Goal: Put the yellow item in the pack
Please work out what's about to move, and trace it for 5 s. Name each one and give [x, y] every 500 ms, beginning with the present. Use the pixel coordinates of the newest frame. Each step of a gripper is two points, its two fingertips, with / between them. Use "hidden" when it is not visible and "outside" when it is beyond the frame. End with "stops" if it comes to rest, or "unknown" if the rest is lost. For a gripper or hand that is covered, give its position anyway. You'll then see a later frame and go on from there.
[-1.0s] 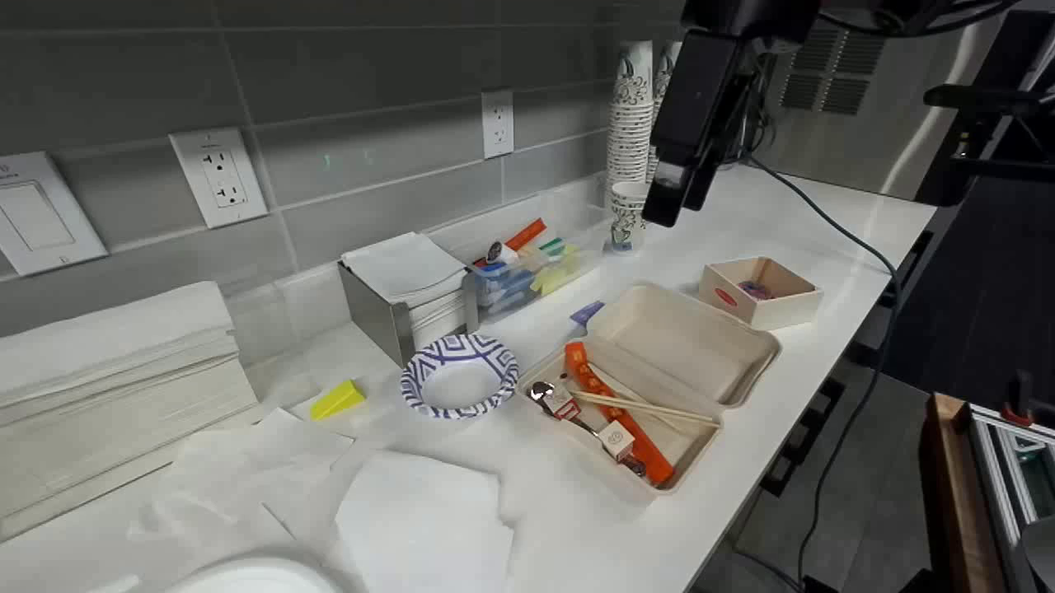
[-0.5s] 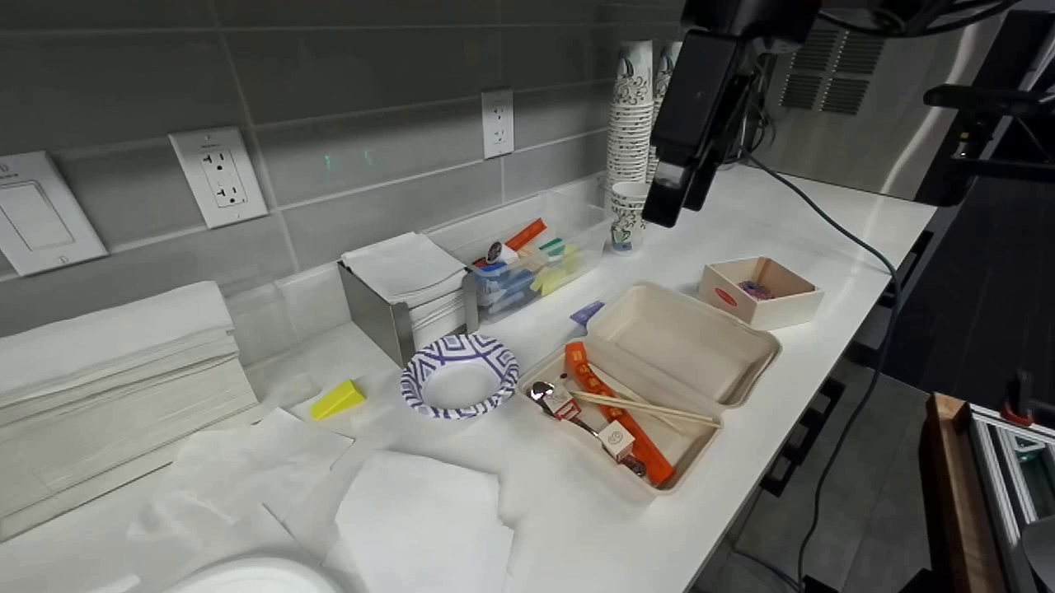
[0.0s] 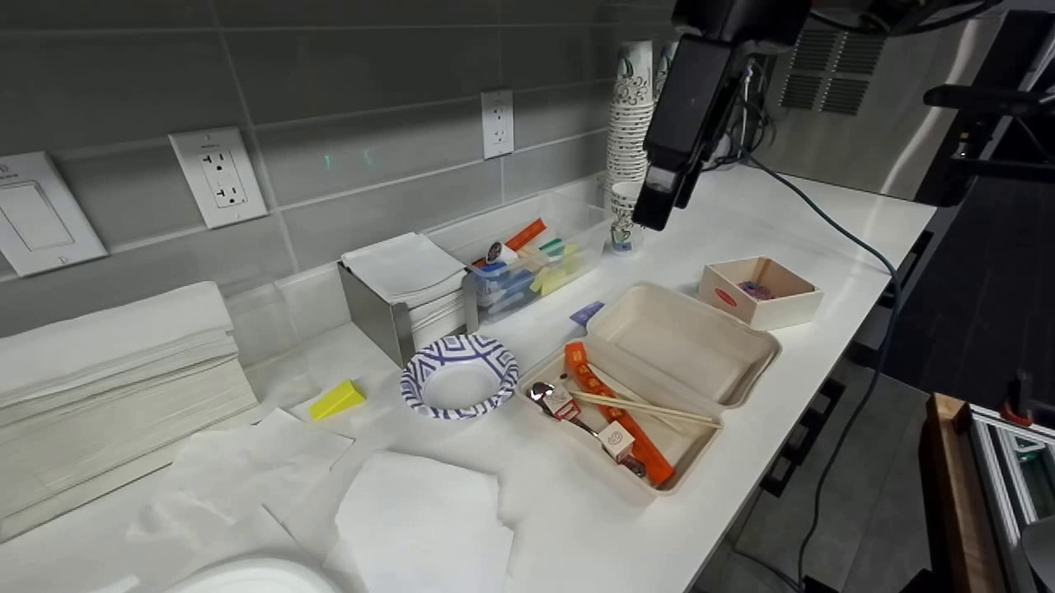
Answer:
gripper: [671, 205]/[648, 225] [558, 262]/[554, 314] [459, 266]/[474, 314] [371, 290]/[394, 341] [352, 314]/[371, 365] [347, 312]/[365, 363] [343, 322]/[363, 372] [342, 357]/[364, 405] [349, 370]/[371, 415] [343, 380]/[362, 419] [349, 394]/[358, 411]

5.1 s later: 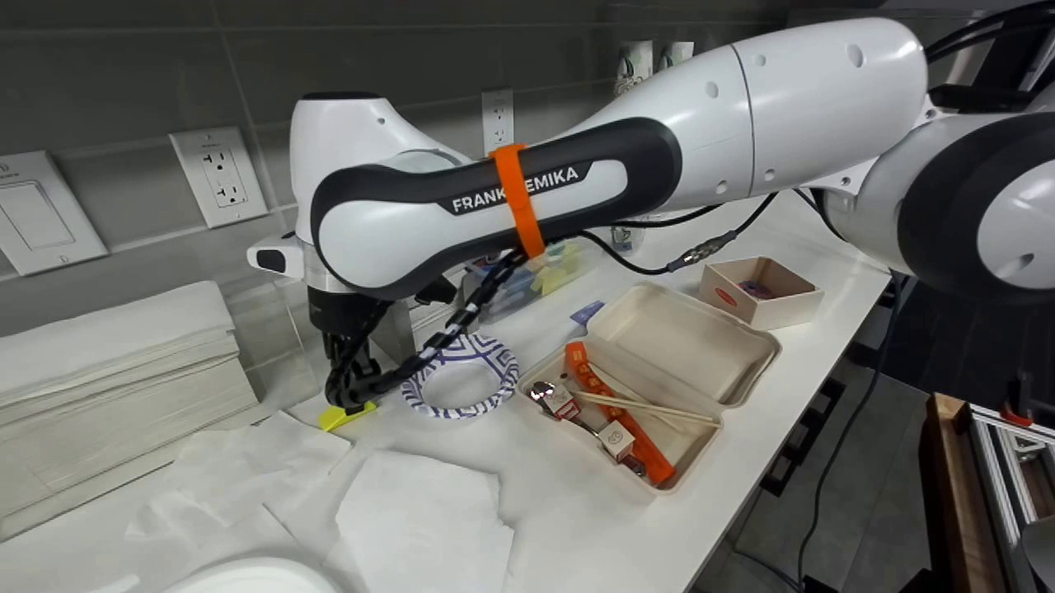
yellow wedge-shaped block: [346, 412] [356, 389] [367, 367] [424, 367] [513, 382] [564, 389] [575, 389] [600, 395] [619, 403] [619, 414] [613, 424]
gripper: [349, 392]/[357, 407] [328, 356]/[339, 370] [357, 342]/[368, 354] [400, 347]/[409, 360] [498, 371]/[507, 384] [567, 371]/[579, 384] [566, 362]/[578, 376] [596, 365]/[607, 378] [621, 388]/[629, 401] [620, 389]/[625, 409] [637, 329]/[636, 368]

